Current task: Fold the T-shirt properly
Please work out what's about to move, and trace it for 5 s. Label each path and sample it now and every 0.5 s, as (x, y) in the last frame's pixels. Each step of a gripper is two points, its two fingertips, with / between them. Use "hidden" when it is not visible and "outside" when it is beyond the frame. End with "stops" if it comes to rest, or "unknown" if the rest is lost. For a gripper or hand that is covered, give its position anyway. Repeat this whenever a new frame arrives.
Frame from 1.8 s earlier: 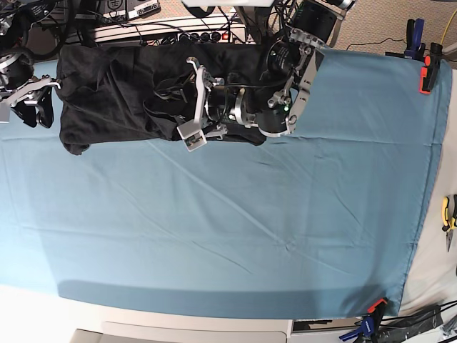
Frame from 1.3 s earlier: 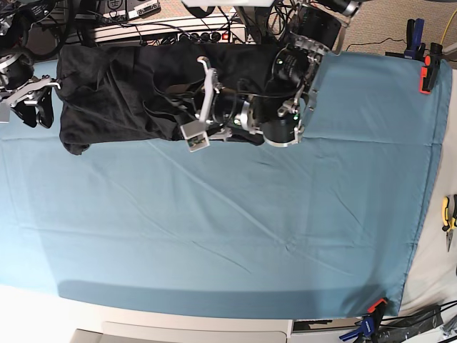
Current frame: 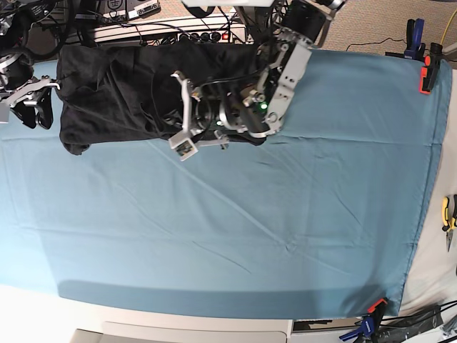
robot's left gripper: (168, 120)/(167, 120) (164, 135)/(164, 134) (177, 148)/(177, 148) (197, 122)/(196, 122) (179, 121)/(179, 121) (162, 133)/(161, 133) (168, 141)/(167, 141) (178, 122)/(178, 122) (169, 116)/(169, 115) (162, 114)/(162, 113) (160, 147)/(160, 146)
robot's right gripper: (54, 120)/(41, 120) (54, 120)/(41, 120) (54, 120)/(41, 120) (54, 120)/(41, 120) (54, 121)/(40, 121) (54, 121)/(40, 121) (54, 121)/(40, 121) (54, 121)/(40, 121) (53, 122)/(40, 122) (66, 124)/(52, 126) (66, 124)/(53, 126)

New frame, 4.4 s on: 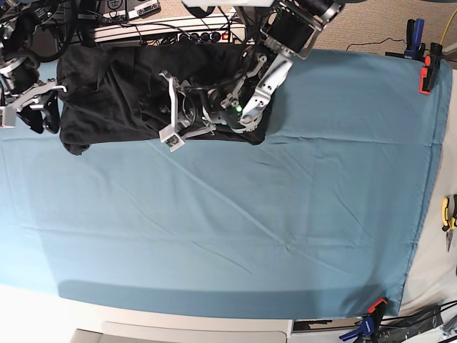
robot's left gripper: (162, 109)/(162, 108) (159, 145)/(159, 144) (165, 147)/(165, 147) (225, 165)/(224, 164) (314, 191)/(313, 191) (325, 193)/(325, 193) (326, 193)/(325, 192) (325, 194)/(325, 194) (325, 186)/(325, 185) stops
robot's right gripper: (63, 124)/(49, 125) (66, 124)/(53, 126) (66, 124)/(53, 126) (106, 97)/(94, 101) (169, 29)/(156, 36) (194, 40)/(179, 45) (195, 43)/(179, 47) (169, 50)/(154, 54) (176, 50)/(162, 52) (189, 54)/(176, 57) (179, 53)/(178, 54)

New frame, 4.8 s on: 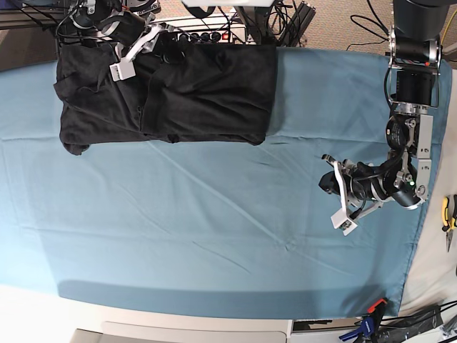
robot's left gripper: (325, 187)/(324, 186) (325, 187)/(324, 186) (325, 187)/(324, 186) (336, 196)/(335, 195) (425, 246)/(417, 243) (443, 248)/(434, 244) stops
robot's right gripper: (185, 53)/(182, 53) (153, 68)/(151, 68) (149, 62)/(146, 62) (95, 96)/(82, 98) outside (33, 111)/(28, 102) (71, 117)/(64, 109) (76, 116)/(69, 110) (77, 112)/(70, 105) (78, 111)/(70, 105) (97, 107)/(85, 106)

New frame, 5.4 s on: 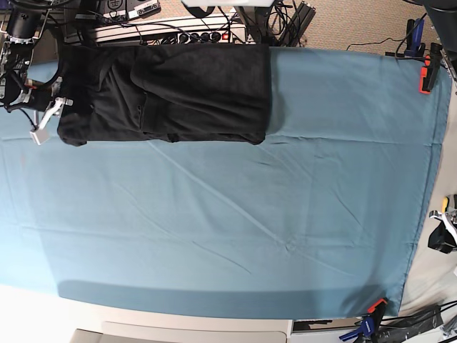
black T-shirt: (164, 94) (186, 93) (207, 93) (211, 93) stops
robot's left gripper: (443, 249)/(434, 246) (451, 248)/(442, 245) outside/(450, 245) stops
robot's right gripper: (95, 102)/(93, 102) (124, 119)/(122, 120) (181, 80)/(179, 82) (191, 99)/(188, 101) (222, 105)/(219, 107) (226, 106)/(222, 108) (246, 99)/(233, 109) (268, 105)/(255, 118) (158, 133)/(157, 133) (130, 88)/(130, 88) (184, 82)/(184, 83)

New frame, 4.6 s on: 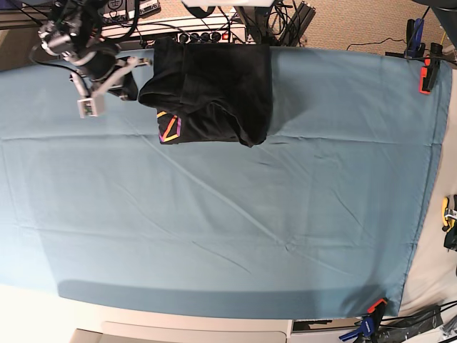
robot's left gripper: outside/(450, 246) outside/(450, 246) outside/(450, 246) (450, 230)/(442, 227) (384, 167)/(376, 164) (345, 151)/(334, 146) (316, 107)/(306, 100) (300, 88)/(287, 82) (296, 92)/(282, 86) (269, 63)/(255, 56) (277, 68)/(264, 63)
robot's right gripper: (139, 89)/(139, 89) (197, 79)/(197, 79) (246, 58)/(246, 58) (205, 107)/(205, 108) (163, 152)/(149, 159) (183, 175)/(165, 182) (183, 173)/(166, 180) (183, 173)/(166, 180) (182, 172)/(165, 179) (194, 166)/(177, 175) (189, 161)/(172, 171)

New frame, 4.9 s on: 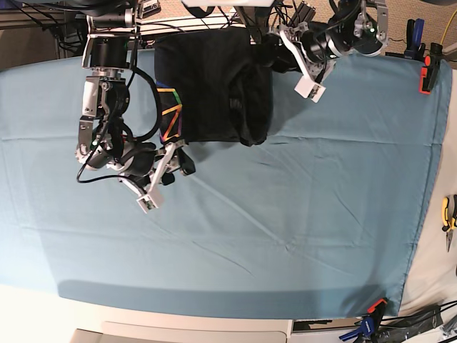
robot's left gripper: (276, 69)/(262, 63) (275, 69)/(262, 65) (274, 67)/(260, 63) (273, 67)/(260, 62) (274, 67)/(260, 62) (273, 67)/(260, 62) (273, 67)/(260, 62) (273, 67)/(259, 62) (243, 56)/(230, 48) (239, 57)/(238, 56) (240, 63)/(239, 62)
robot's right gripper: (192, 162)/(175, 171) (191, 147)/(175, 158) (169, 128)/(154, 139) (175, 141)/(160, 152) (148, 171)/(132, 179) (155, 153)/(146, 153) (169, 139)/(162, 140) (178, 130)/(170, 132) (177, 131)/(171, 133) (175, 132)/(174, 132) (176, 132)/(175, 132)

